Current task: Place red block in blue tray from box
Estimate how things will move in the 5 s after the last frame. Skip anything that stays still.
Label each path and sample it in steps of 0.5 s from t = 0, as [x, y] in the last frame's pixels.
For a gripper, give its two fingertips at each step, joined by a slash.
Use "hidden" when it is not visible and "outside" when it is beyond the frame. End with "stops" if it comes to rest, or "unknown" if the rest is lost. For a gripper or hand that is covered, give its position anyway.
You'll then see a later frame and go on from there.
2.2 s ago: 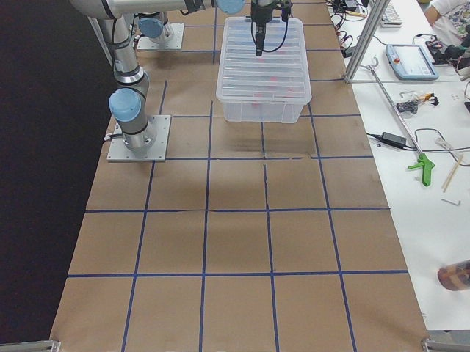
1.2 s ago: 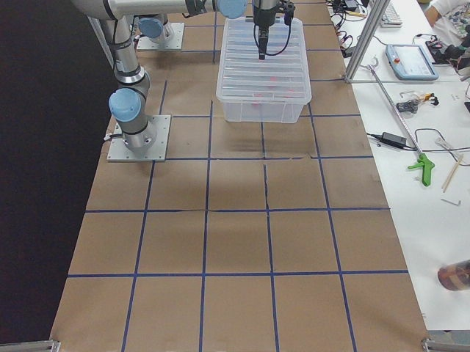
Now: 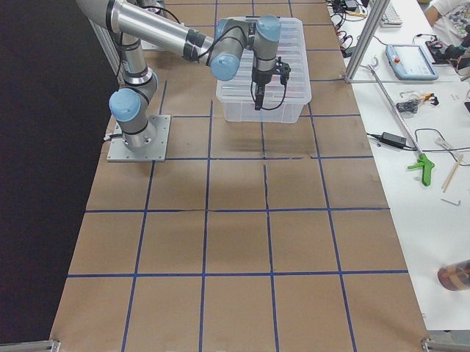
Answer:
clear ribbed plastic lid: [264, 58] [264, 60] [265, 61] [265, 65] [264, 72] [264, 79] [264, 85] [264, 91] stops
robot's left gripper: outside outside outside outside outside outside [268, 3]/[254, 6] [272, 17]/[256, 18] [270, 32]/[253, 32] [269, 49]/[253, 48] [269, 58]/[254, 58]
robot's right gripper: [259, 93]/[257, 108] [256, 99]/[255, 114] [258, 101]/[259, 115] [260, 107]/[261, 121] [259, 118]/[260, 133] [257, 126]/[258, 142] [257, 133]/[259, 149] [257, 140]/[259, 157] [257, 142]/[258, 160] [265, 121]/[266, 139] [267, 81]/[267, 98]

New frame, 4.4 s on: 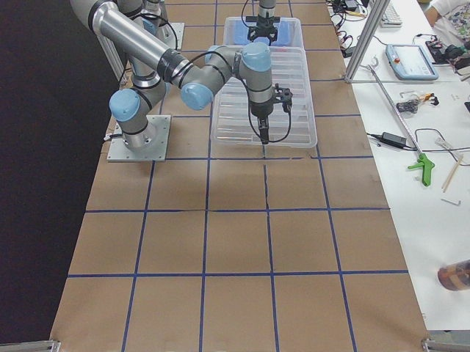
red block: hidden hidden hidden [266, 36] [272, 15] hidden hidden hidden hidden hidden hidden
robot's left gripper: [269, 45]/[253, 45] [269, 57]/[254, 57] [266, 58]/[258, 58] [269, 41]/[263, 41] [276, 15]/[270, 16] [274, 2]/[267, 2] [266, 13]/[260, 13] [264, 24]/[259, 24] [267, 21]/[256, 20] outside outside
robot's right gripper: [263, 129]/[264, 146] [268, 92]/[269, 109] [261, 53]/[260, 69] [256, 40]/[254, 54] [256, 40]/[255, 54] [258, 44]/[257, 59] [263, 74]/[263, 90] [267, 121]/[266, 139] [265, 152]/[263, 172] [261, 157]/[258, 177] [257, 153]/[254, 173]

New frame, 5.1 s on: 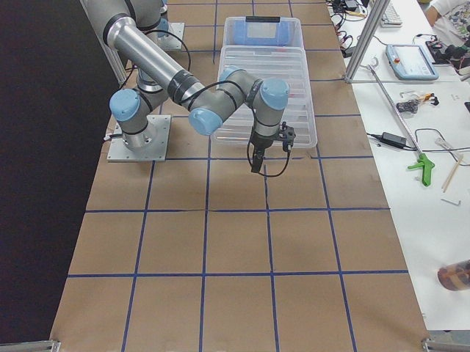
clear ribbed plastic lid: [264, 94] [264, 90] [264, 86] [264, 82] [265, 76] [265, 71] [265, 66] [265, 63] [265, 60] stops
robot's right gripper: [257, 153]/[254, 172] [255, 146]/[253, 165] [253, 142]/[252, 160] [256, 134]/[256, 152] [258, 127]/[259, 145] [259, 121]/[261, 139] [258, 116]/[261, 133] [258, 111]/[262, 129] [259, 107]/[263, 124] [266, 97]/[270, 114] [268, 68]/[272, 84]

